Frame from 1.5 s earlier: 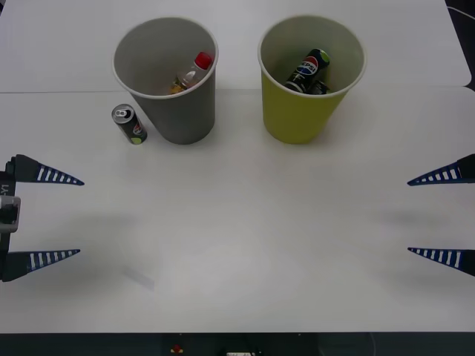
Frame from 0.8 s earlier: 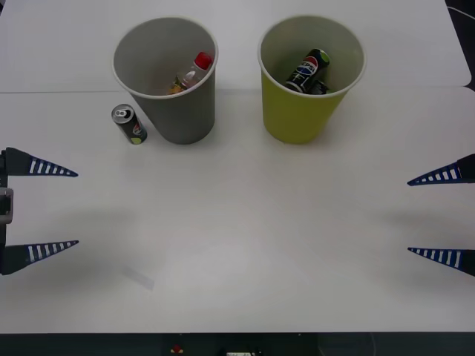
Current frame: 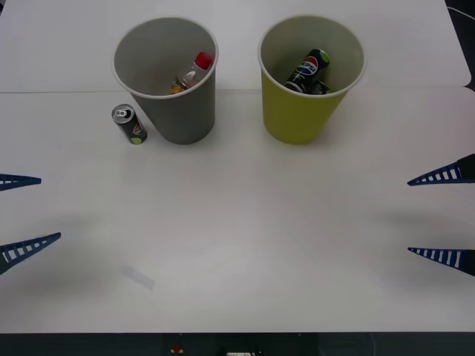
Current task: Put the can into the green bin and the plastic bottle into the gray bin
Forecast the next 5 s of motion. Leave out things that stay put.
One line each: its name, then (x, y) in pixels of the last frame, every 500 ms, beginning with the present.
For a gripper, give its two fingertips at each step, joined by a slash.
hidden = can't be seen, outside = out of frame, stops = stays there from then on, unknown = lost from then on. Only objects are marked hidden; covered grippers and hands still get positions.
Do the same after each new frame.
black Pepsi can: (129, 124) (129, 124) (129, 124) (129, 124) (129, 124) (129, 124) (129, 124) (129, 124) (129, 124) (125, 126) (121, 134)
robot's left gripper: (56, 236)/(38, 186) (52, 231)/(23, 192) (73, 223)/(40, 192) (92, 204)/(60, 177) (99, 183)/(69, 159) (118, 162)/(88, 140) (124, 146)/(94, 124) (145, 135)/(115, 114) (146, 133)/(120, 115) (130, 124)/(127, 121) (129, 129)/(128, 128)

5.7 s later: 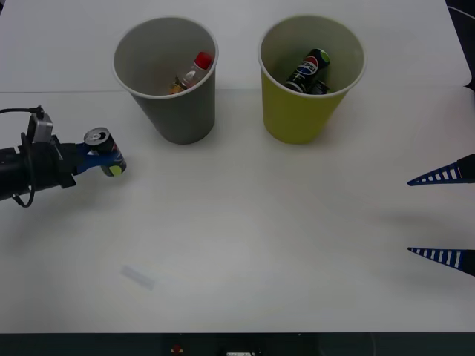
black Pepsi can: (105, 151) (96, 146) (96, 133) (99, 134) (126, 127) (166, 108) (230, 62) (283, 29) (306, 24) (310, 60) (311, 91)
robot's left gripper: (114, 150)/(113, 149) (105, 147)/(104, 146) (103, 131)/(103, 130) (109, 137)/(108, 136) (138, 124)/(137, 123) (178, 109)/(177, 107) (243, 53)/(241, 52) (294, 18)/(292, 17) (316, 15)/(314, 13) (332, 29)/(310, 13) (336, 35)/(300, 2)

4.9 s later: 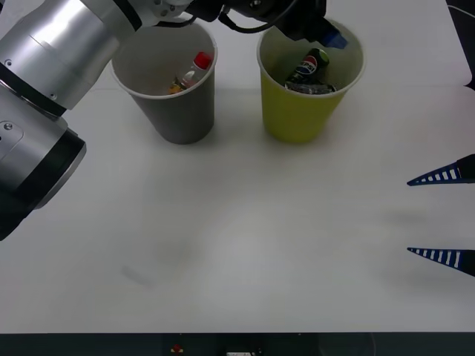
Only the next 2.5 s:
robot's left gripper: (341, 36)/(304, 3) (311, 44)/(279, 10) (252, 78)/(231, 33) (191, 134)/(177, 81) (140, 188)/(133, 130) (99, 231)/(100, 169)

